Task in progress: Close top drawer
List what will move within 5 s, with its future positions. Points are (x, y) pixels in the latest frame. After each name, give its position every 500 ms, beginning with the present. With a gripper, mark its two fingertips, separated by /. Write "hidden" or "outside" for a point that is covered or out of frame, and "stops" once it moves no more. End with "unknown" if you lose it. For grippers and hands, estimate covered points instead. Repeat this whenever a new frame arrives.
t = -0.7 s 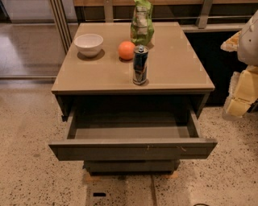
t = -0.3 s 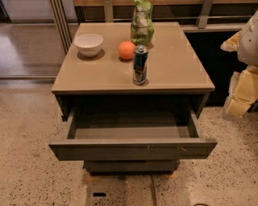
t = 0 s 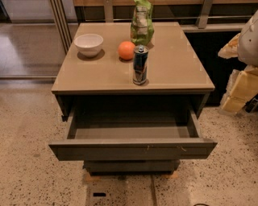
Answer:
gray drawer: (132, 126) (132, 126) (132, 126) (132, 126) (132, 126) (132, 125) (132, 125) (132, 124) (132, 122) (132, 117) (132, 110)
robot gripper with yellow fingers: (219, 55)/(223, 112) (207, 97)/(210, 119) (193, 131)/(194, 138) (181, 153)/(183, 157) (180, 155)/(182, 159) (171, 158)/(172, 161) (163, 153)/(164, 157) (163, 153)/(163, 157) (163, 150)/(164, 153) (164, 144)/(164, 147) (163, 136)/(163, 140)

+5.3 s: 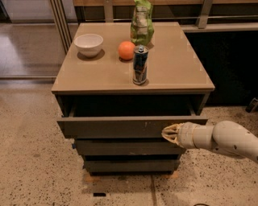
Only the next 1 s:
gray drawer: (132, 106) (132, 101) (132, 99)
robot gripper with yellow fingers: (162, 131)/(162, 134) (161, 126)/(161, 129) (161, 124)/(161, 127)

